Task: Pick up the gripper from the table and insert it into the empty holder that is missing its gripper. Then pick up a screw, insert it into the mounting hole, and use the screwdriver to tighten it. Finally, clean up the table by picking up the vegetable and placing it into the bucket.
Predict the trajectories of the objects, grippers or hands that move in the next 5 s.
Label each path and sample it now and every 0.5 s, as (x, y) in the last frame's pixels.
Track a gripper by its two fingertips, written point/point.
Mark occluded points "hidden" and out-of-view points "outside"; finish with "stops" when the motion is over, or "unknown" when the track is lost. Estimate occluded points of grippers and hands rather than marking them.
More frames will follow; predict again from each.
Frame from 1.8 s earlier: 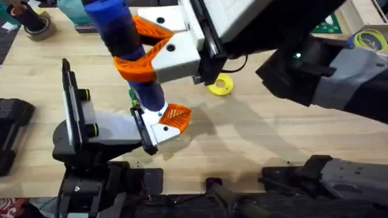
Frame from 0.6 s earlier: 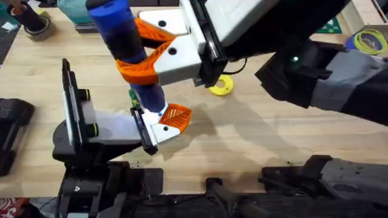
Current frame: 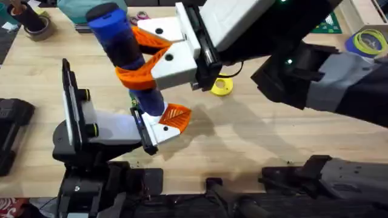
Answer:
blue electric screwdriver: (129, 62) (125, 56) (119, 40) (115, 35) (117, 36) (122, 38) (125, 42) (124, 55) (125, 59) stops
right gripper: (116, 69)/(117, 40) (112, 62)/(115, 33) (98, 44)/(103, 13) (91, 42)/(95, 9) (95, 47)/(98, 13) (104, 49)/(106, 16) (109, 53)/(110, 20) (111, 64)/(111, 32) (112, 67)/(113, 37) stops

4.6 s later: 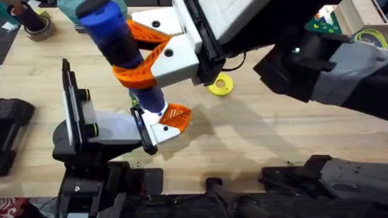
blue electric screwdriver: (125, 59) (126, 60) (126, 61) (126, 62) (125, 64) (127, 63) (129, 64) stops
right gripper: (113, 68)/(113, 38) (113, 69)/(113, 39) (113, 70)/(113, 41) (113, 70)/(113, 42) (112, 73)/(112, 45) (115, 71)/(114, 44) (117, 74)/(116, 45) (118, 76)/(118, 47) stops

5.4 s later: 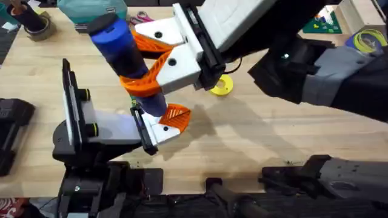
blue electric screwdriver: (130, 66) (128, 61) (131, 50) (130, 53) (130, 56) (131, 59) (132, 60) (130, 62) (131, 63) (131, 63) (137, 29)
right gripper: (119, 78)/(119, 48) (118, 75)/(118, 44) (119, 61)/(122, 29) (119, 63)/(121, 33) (119, 66)/(120, 37) (120, 68)/(120, 40) (121, 68)/(120, 41) (119, 71)/(118, 43) (120, 72)/(119, 44) (120, 73)/(119, 45) (120, 30)/(124, 18)

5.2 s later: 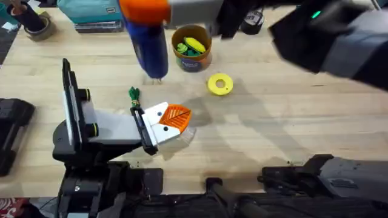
blue electric screwdriver: (141, 6) (175, 3) (236, 14) (260, 31) (263, 47) (265, 63) stops
left gripper: (190, 110)/(191, 111) (190, 110)/(191, 111) (190, 110)/(191, 111) (190, 110)/(191, 111) (190, 110)/(191, 111) (190, 110)/(191, 111) (173, 89)/(187, 99) (151, 63)/(181, 84) (130, 44)/(166, 57) (115, 54)/(158, 62) (112, 75)/(152, 75)
right gripper: (119, 2)/(127, 0) outside (242, 28)/(250, 7) (244, 39)/(251, 18) (246, 58)/(253, 37) (249, 76)/(254, 56) (266, 51)/(287, 36) (285, 14)/(327, 6) (294, 51)/(341, 37) (291, 69)/(334, 58) (290, 72)/(332, 62)

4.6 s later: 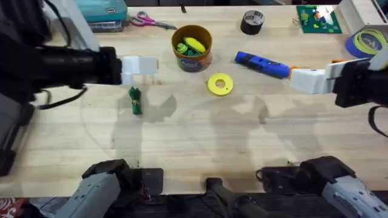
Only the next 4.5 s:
green toy asparagus bundle: (135, 101) (135, 101) (135, 101) (135, 101) (135, 101) (134, 99) (128, 61) (141, 39) (170, 43) (187, 46)
left gripper: (112, 56)/(156, 63) (112, 80)/(150, 78) (112, 104)/(144, 93) (118, 109)/(148, 97) (127, 106)/(142, 100) (130, 103)/(138, 100) (123, 62)/(132, 60) (134, 35)/(149, 35) (157, 36)/(184, 37) (172, 36)/(205, 38)

